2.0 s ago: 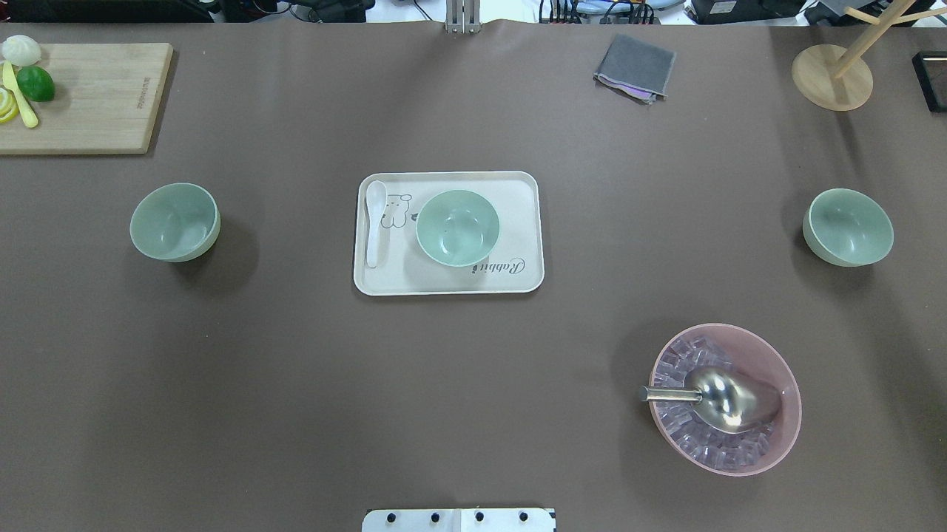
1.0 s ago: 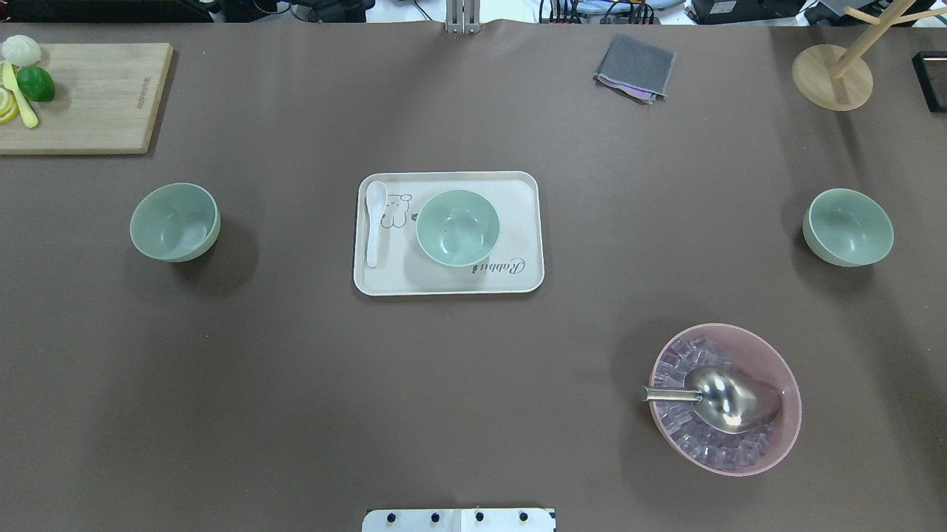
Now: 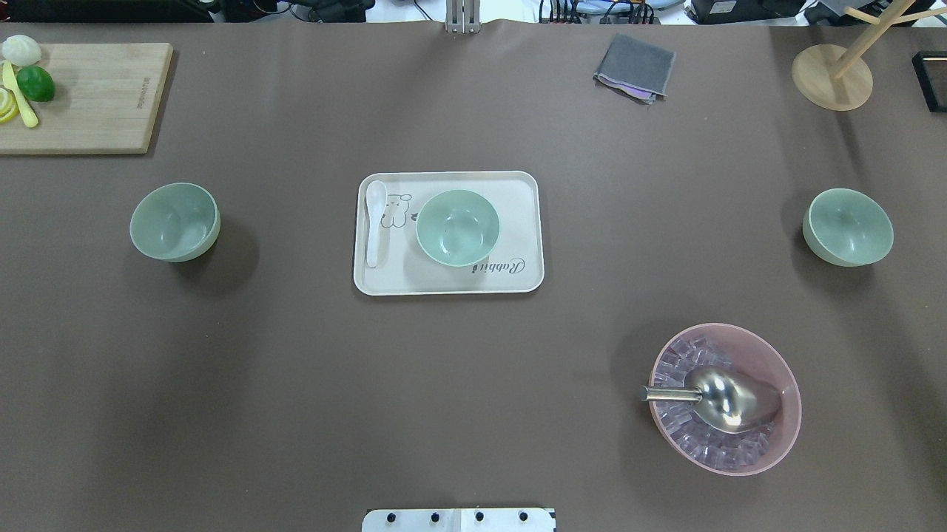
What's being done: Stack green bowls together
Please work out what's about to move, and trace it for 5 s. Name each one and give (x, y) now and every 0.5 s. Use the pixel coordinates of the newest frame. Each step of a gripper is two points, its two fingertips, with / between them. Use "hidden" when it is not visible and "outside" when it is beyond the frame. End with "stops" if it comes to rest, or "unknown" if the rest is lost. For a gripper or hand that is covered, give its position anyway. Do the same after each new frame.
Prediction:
green bowl: (848, 228) (848, 228) (848, 228) (848, 228) (847, 227) (827, 223) (782, 203) (641, 171) (533, 191) (474, 202) (455, 206)
robot's left gripper: outside outside outside outside outside outside outside outside (45, 202)/(94, 206) (98, 209)/(143, 212) (107, 213)/(152, 216)
robot's right gripper: outside outside (925, 224)/outside (876, 218)/(926, 217) (864, 228)/(901, 226) (862, 235)/(879, 234) (821, 205)/(824, 205) (674, 181)/(677, 182) (568, 208)/(571, 209) (516, 220)/(519, 221) (495, 225)/(497, 226)

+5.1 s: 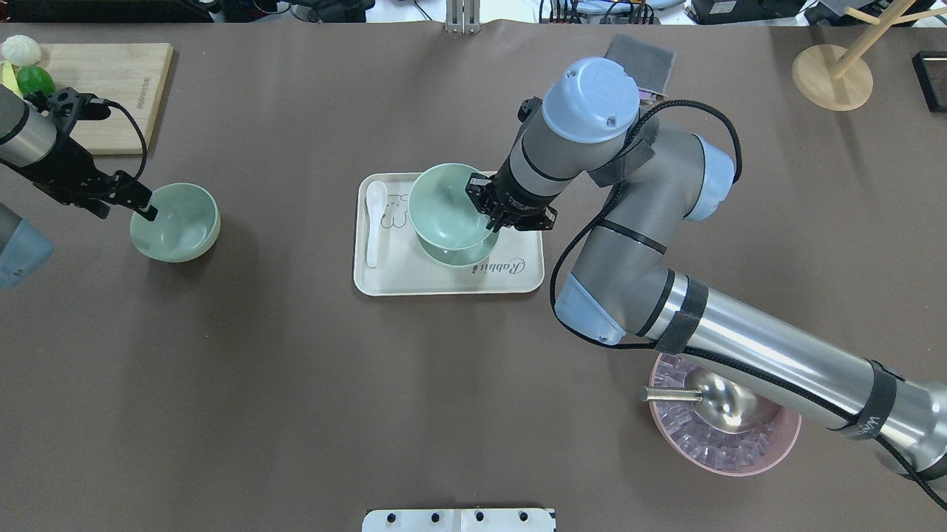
green bowl: (175, 223) (177, 224) (196, 226) (294, 213) (392, 201) (434, 207) (457, 217) stops
robot's left gripper: (108, 213)/(153, 216) (127, 227)/(159, 229) (167, 228)/(170, 228) (253, 204)/(255, 204) (368, 216)/(370, 216) (411, 218)/(414, 217) (410, 213)/(426, 209) (317, 194)/(370, 180) (115, 196)/(169, 198) outside outside
robot's right gripper: (493, 224)/(495, 225) (486, 221)/(491, 223) (483, 191)/(523, 212) (589, 152)/(640, 181) (727, 162)/(777, 180) (805, 192)/(855, 201) (818, 199)/(868, 206) (826, 196)/(876, 202) (882, 186)/(933, 187) outside outside

